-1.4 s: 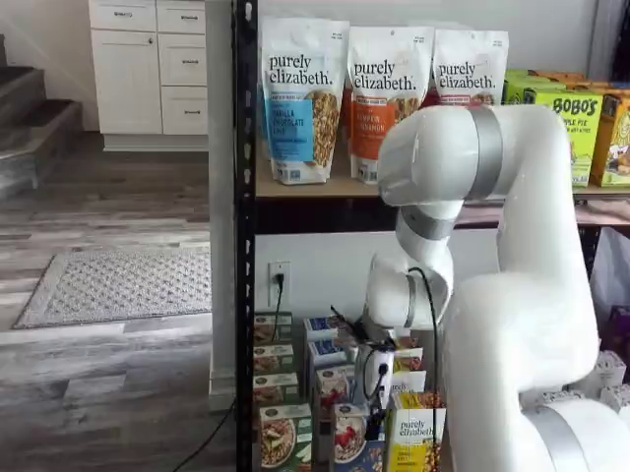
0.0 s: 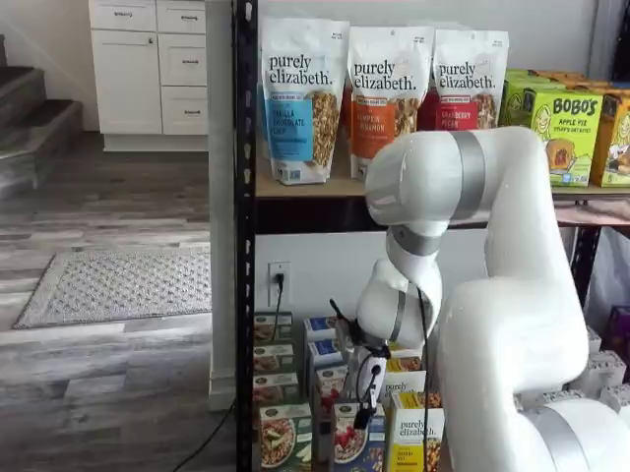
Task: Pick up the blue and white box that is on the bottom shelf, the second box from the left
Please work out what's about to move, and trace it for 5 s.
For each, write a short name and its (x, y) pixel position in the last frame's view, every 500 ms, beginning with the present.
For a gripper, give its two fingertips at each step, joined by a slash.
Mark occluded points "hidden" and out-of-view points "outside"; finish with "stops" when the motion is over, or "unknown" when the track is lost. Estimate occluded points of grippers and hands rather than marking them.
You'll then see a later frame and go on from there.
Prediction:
blue and white box: (358, 448) (358, 448) (358, 448) (358, 448) (358, 448) (358, 448) (359, 449) (361, 452) (366, 462) (375, 470) (380, 470)
robot gripper: (359, 429)/(367, 414) (361, 431)/(368, 416) (362, 438)/(368, 422) (361, 446)/(367, 429) (360, 447)/(366, 431) (358, 448)/(364, 432) (357, 448)/(363, 433) (359, 449)/(364, 434) (363, 457)/(369, 443) (373, 467)/(378, 455) (379, 470)/(385, 462)

